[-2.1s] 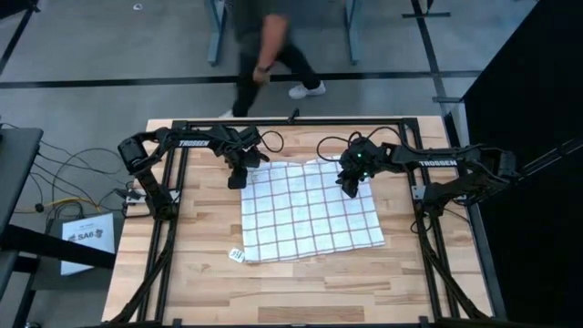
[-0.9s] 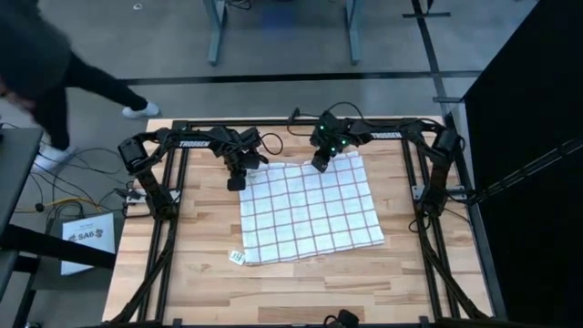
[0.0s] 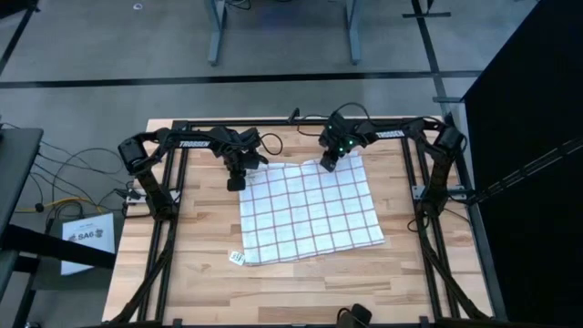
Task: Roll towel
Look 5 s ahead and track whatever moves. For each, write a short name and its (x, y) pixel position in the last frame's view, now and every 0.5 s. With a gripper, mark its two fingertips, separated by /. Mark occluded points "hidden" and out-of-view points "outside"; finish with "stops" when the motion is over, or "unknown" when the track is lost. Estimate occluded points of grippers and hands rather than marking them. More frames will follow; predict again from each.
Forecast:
white checkered towel: (309, 209) (308, 209) (308, 207) (301, 202) (291, 196) (289, 195) (286, 194) (283, 194) stops
left gripper: (255, 170)/(268, 162) (259, 168)/(267, 163) (267, 156)/(273, 151) (263, 145)/(269, 141) (257, 135)/(261, 132) (257, 144)/(263, 141) (258, 153)/(264, 150) (252, 156)/(260, 151) (242, 155)/(253, 149) (241, 148)/(252, 141) (241, 141)/(252, 134)
right gripper: (323, 161)/(322, 149) (325, 160)/(325, 154) (328, 159)/(328, 156) (329, 159)/(329, 156) (329, 159)/(329, 156) (329, 168)/(329, 164) (330, 176)/(330, 172) (330, 181)/(330, 176) (332, 182)/(332, 178) (328, 181)/(328, 176) (325, 180)/(325, 175)

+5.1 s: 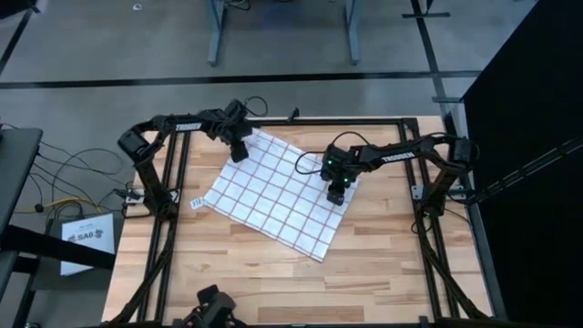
white checkered towel: (281, 194) (286, 195) (288, 200) (295, 202) stops
left gripper: (240, 139)/(251, 133) (252, 145)/(260, 141) (246, 181)/(252, 178) (242, 221)/(250, 217) (254, 223)/(265, 216) (251, 236)/(265, 230) (247, 249)/(264, 243) (244, 254)/(263, 249) (242, 251)/(261, 245) (242, 250)/(259, 244) (243, 249)/(256, 244)
right gripper: (324, 179)/(324, 175) (333, 186)/(333, 181) (336, 186)/(336, 181) (338, 180)/(338, 173) (350, 187)/(349, 175) (352, 209)/(345, 195) (354, 231)/(341, 215) (355, 242)/(339, 225) (352, 246)/(335, 234) stops

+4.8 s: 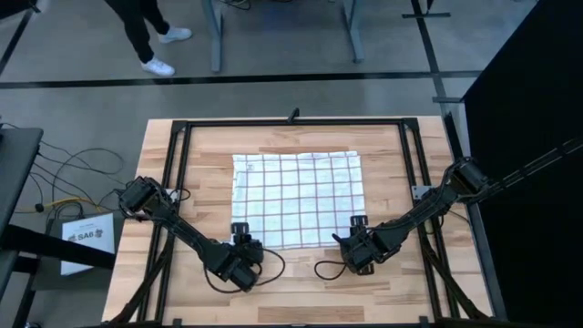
white checkered towel: (298, 201) (298, 201) (297, 201) (298, 203) (300, 214) (305, 249) (309, 247) (309, 242) (310, 241) stops
left gripper: (241, 250)/(258, 244) (244, 247)/(252, 244) (245, 245)/(250, 244) (245, 246)/(249, 245) (246, 254)/(250, 253) (244, 283)/(248, 282) (251, 270)/(254, 268) (257, 249)/(261, 247) (261, 240)/(265, 238) (262, 237)/(266, 235) (261, 240)/(269, 235)
right gripper: (351, 247)/(332, 236) (347, 245)/(333, 237) (342, 241)/(333, 234) (339, 240)/(333, 234) (341, 248)/(335, 241) (353, 277)/(347, 271) (355, 270)/(351, 264) (364, 250)/(361, 245) (363, 241)/(359, 237) (361, 233)/(358, 228) (362, 233)/(356, 225)

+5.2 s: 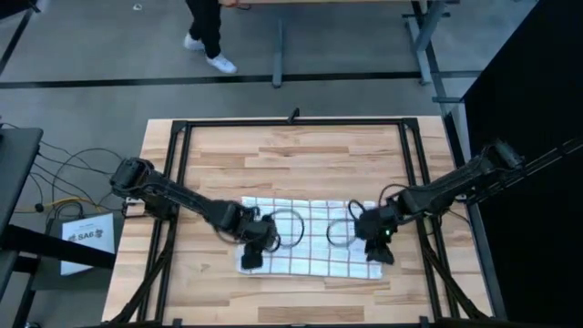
white checkered towel: (310, 238) (309, 237) (308, 236) (308, 236) (308, 236) (308, 236) (308, 236) (308, 236) (309, 237) (310, 251) (312, 271)
left gripper: (261, 242)/(271, 234) (246, 252)/(258, 244) (246, 252)/(258, 245) (241, 262)/(257, 257) (236, 277)/(252, 272) (240, 275)/(257, 271) (245, 273)/(261, 270) (247, 271)/(255, 269) (248, 271)/(252, 270) (247, 278)/(251, 278) (250, 284)/(253, 282)
right gripper: (363, 235)/(355, 225) (364, 252)/(354, 240) (363, 252)/(352, 239) (364, 259)/(352, 243) (361, 282)/(344, 273) (359, 279)/(343, 272) (357, 276)/(342, 271) (353, 275)/(343, 271) (350, 276)/(345, 272) (353, 285)/(348, 281) (357, 297)/(352, 292)

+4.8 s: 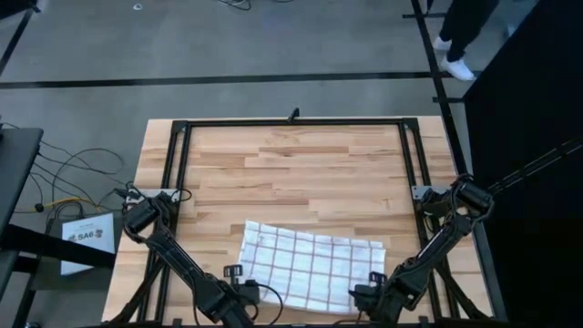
white checkered towel: (311, 269) (315, 274) (316, 264) (317, 259) (317, 256) (316, 254) (313, 252) (310, 252) stops
left gripper: (247, 289)/(251, 288) (254, 276)/(258, 274) (262, 265)/(266, 263) (266, 257)/(270, 255) (265, 253)/(269, 251) (262, 253)/(269, 248) (255, 261)/(268, 255) (254, 260)/(268, 254) (241, 262)/(255, 257) (256, 270)/(272, 265) (258, 288)/(275, 283)
right gripper: (355, 297)/(350, 292) (360, 296)/(355, 292) (370, 269)/(366, 264) (369, 251)/(365, 247) (365, 239)/(361, 234) (362, 230)/(357, 222) (369, 249)/(359, 232) (367, 252)/(354, 239) (377, 263)/(364, 252) (367, 262)/(354, 246) (373, 281)/(358, 271)

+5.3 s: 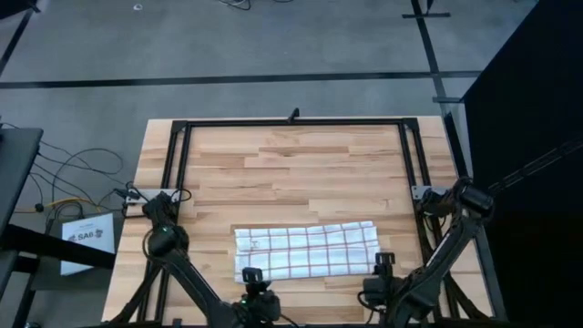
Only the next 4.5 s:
white checkered towel: (307, 251) (307, 251) (307, 251) (307, 251) (307, 251) (307, 251) (310, 259) (314, 278) (316, 285) (317, 273)
left gripper: (259, 298)/(277, 294) (254, 297)/(273, 294) (250, 292)/(268, 288) (250, 284)/(266, 281) (253, 280)/(259, 278) (254, 279)/(258, 278) (254, 284)/(257, 283) (254, 292)/(257, 291) (256, 287)/(260, 286) (261, 272)/(265, 270)
right gripper: (377, 292)/(361, 286) (371, 285)/(355, 278) (369, 282)/(353, 275) (366, 278)/(352, 272) (363, 276)/(353, 272) (361, 272)/(355, 269) (363, 278)/(358, 276) (368, 296)/(364, 293) (371, 292)/(367, 289) (375, 258)/(371, 253)

